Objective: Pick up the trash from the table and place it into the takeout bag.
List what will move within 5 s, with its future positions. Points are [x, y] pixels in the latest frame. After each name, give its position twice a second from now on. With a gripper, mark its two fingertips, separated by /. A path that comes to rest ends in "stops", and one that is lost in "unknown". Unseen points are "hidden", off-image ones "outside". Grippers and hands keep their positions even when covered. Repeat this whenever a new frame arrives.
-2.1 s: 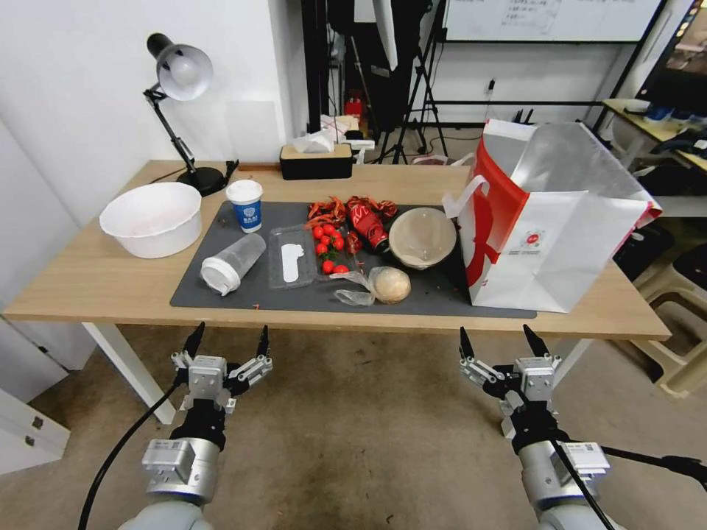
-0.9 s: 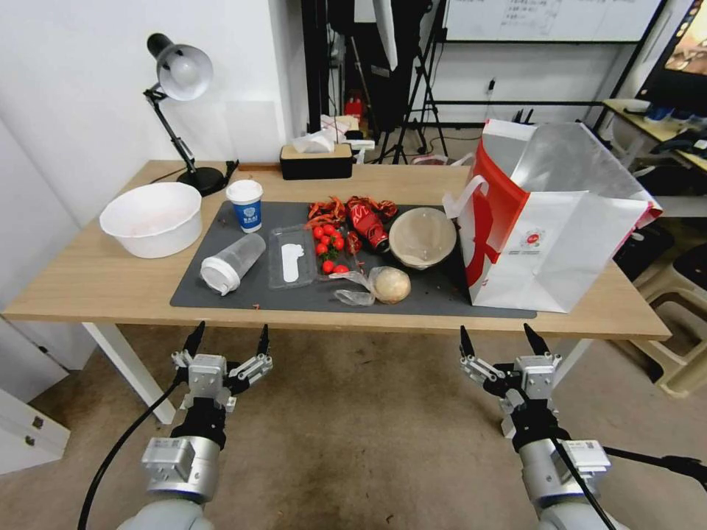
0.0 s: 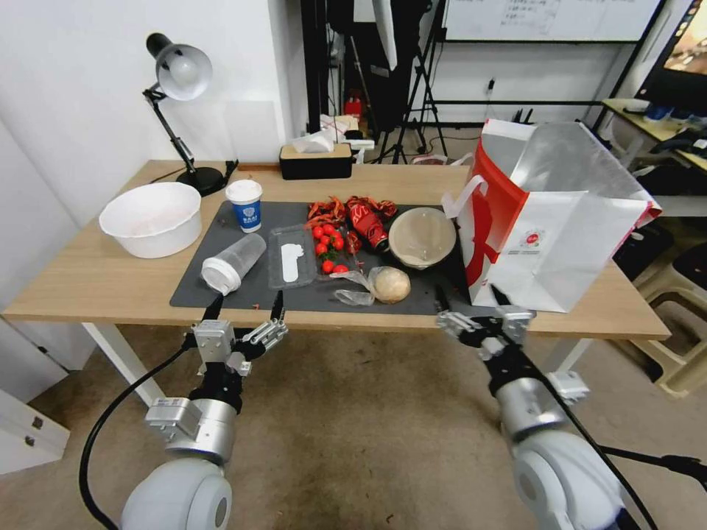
bun in plastic wrapper: [379, 286] [379, 286] [379, 286] [392, 271] [452, 204] [512, 136] hidden hidden hidden hidden hidden
robot's right gripper: [482, 286]/[431, 288] [427, 279]/[385, 284] [415, 275]/[378, 279] [403, 282]/[390, 283] [393, 258]/[392, 258] [515, 129]/[513, 129] [583, 129]/[577, 127] [601, 157]/[562, 144] [558, 128]/[509, 122] [521, 248]/[461, 259] [503, 311]/[448, 317]

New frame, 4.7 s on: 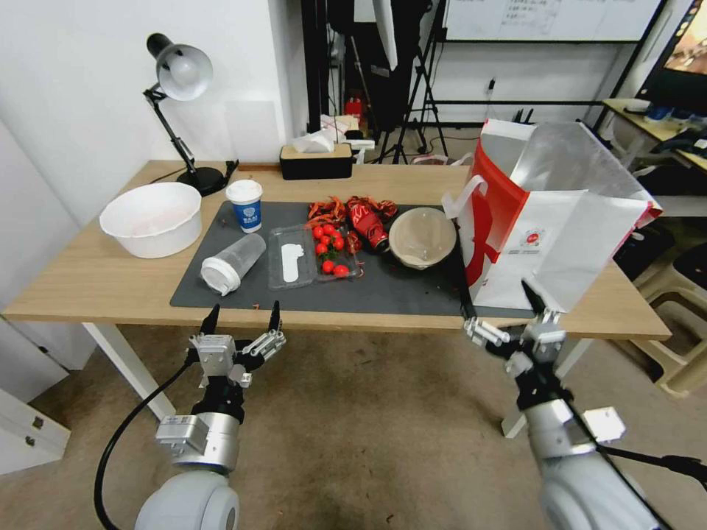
beige paper bowl: [422, 237] [422, 237] [422, 237] [422, 236] [421, 234] [420, 227] [420, 210] [458, 127] [548, 88] [577, 118] [553, 154]
robot's right gripper: [521, 281]/[462, 288] [490, 303]/[437, 303] [455, 287]/[421, 270] [448, 268]/[421, 249] [421, 265]/[405, 251] [411, 260]/[408, 257] [423, 253]/[423, 253] [444, 192]/[444, 192] [561, 148]/[560, 148] [602, 166]/[579, 161] [578, 120]/[533, 111]

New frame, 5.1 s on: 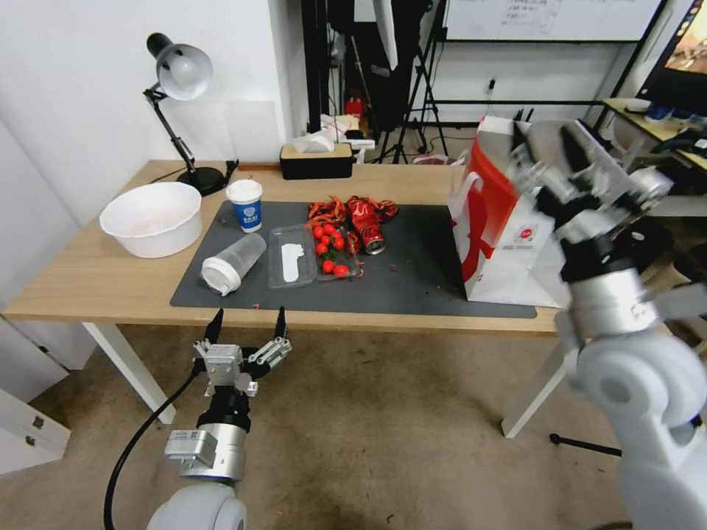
crushed red soda can: [367, 225] [367, 225] [367, 225] [367, 225] [367, 225] [367, 225] [367, 225] [367, 225] [367, 225] [369, 223] [369, 204]
robot's right gripper: [558, 134]/[510, 131] [515, 248]/[454, 261] [501, 333]/[444, 339] [487, 314]/[433, 318] [445, 256]/[399, 256] [411, 228]/[371, 229] [397, 235]/[358, 234] [397, 237]/[358, 235] [385, 235]/[362, 234] [380, 238]/[363, 237] [380, 213]/[363, 211]

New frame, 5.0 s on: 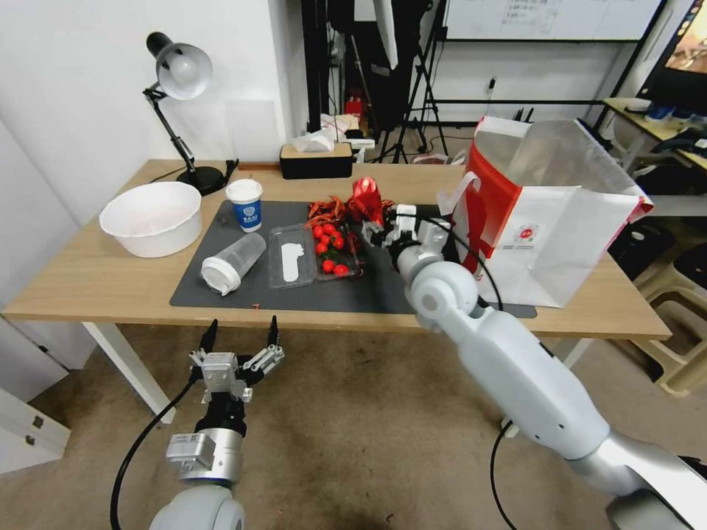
crushed red soda can: [369, 204] [475, 124] [539, 75] hidden hidden hidden hidden hidden hidden hidden hidden
robot's left gripper: [219, 322]/[275, 318] [221, 320]/[277, 317] [223, 318]/[280, 316] [221, 317]/[279, 315] [222, 317]/[280, 315] [223, 318]/[280, 316] [223, 317]/[280, 316] [213, 311]/[268, 313] [202, 274]/[248, 286] [198, 270]/[238, 285] [203, 264]/[242, 279]
robot's right gripper: [380, 213]/[363, 211] [450, 111]/[430, 106] [579, 124]/[552, 118] [596, 94]/[548, 71] [513, 164]/[454, 177] [514, 275]/[455, 284] [516, 318]/[459, 321] [516, 314]/[459, 317] [512, 308]/[455, 312] stops

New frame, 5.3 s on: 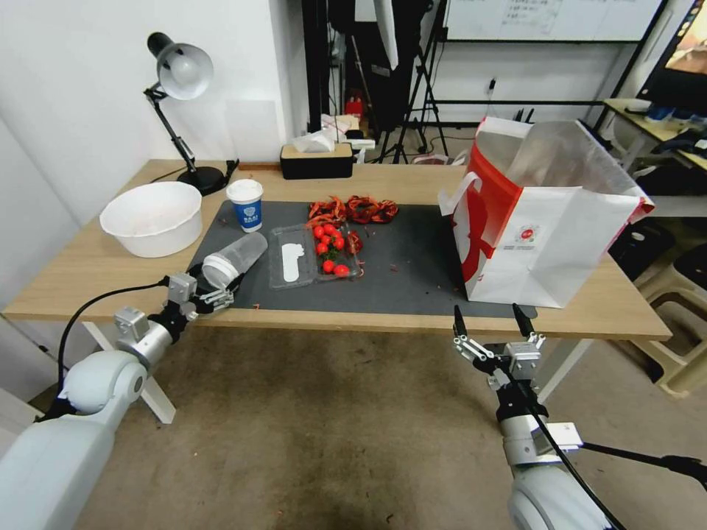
clear plastic cup with lid: [234, 261] [255, 232] [316, 173] [416, 128] [535, 105] [555, 129] hidden hidden hidden hidden hidden
robot's left gripper: [211, 263]/[243, 276] [220, 250]/[247, 264] [261, 196]/[287, 217] [399, 121]/[420, 147] [506, 99]/[529, 128] [527, 113]/[554, 149] [474, 91]/[507, 126] [365, 115]/[396, 141] [284, 161]/[316, 182] [235, 199]/[276, 212] [196, 256]/[244, 261]
robot's right gripper: [512, 305]/[456, 308] [513, 306]/[457, 308] [516, 305]/[460, 306] [519, 294]/[463, 296] [519, 291]/[463, 293] [523, 291]/[466, 293] [522, 291]/[465, 293] [518, 292]/[462, 294] [512, 293]/[457, 296] [506, 296]/[452, 299] [505, 296]/[450, 300]

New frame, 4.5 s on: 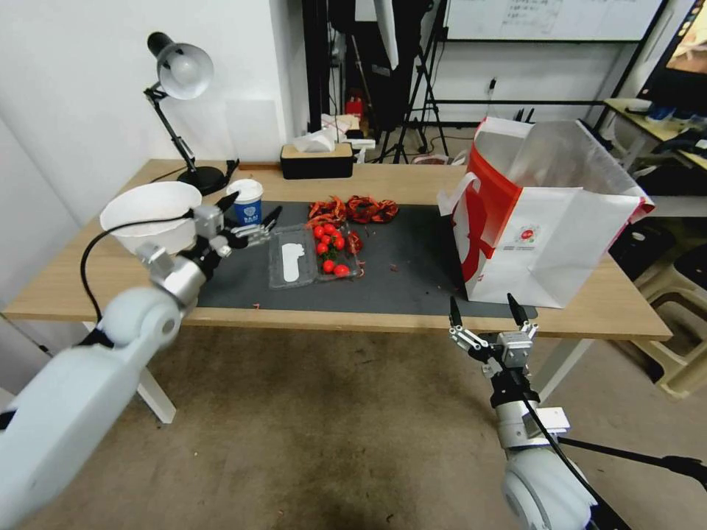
robot's left gripper: [235, 199]/[276, 212] [196, 256]/[244, 261] [187, 269]/[236, 272] [182, 295]/[233, 296] [183, 300]/[234, 302] [209, 258]/[255, 266] [218, 220]/[257, 224] [230, 214]/[266, 216] [227, 209]/[263, 210] [243, 209]/[261, 210] [253, 197]/[254, 197]
robot's right gripper: [506, 296]/[452, 299] [505, 296]/[450, 300] [505, 298]/[450, 302] [509, 304]/[453, 307] [509, 311]/[453, 313] [508, 308]/[452, 310] [505, 302]/[450, 304] stops

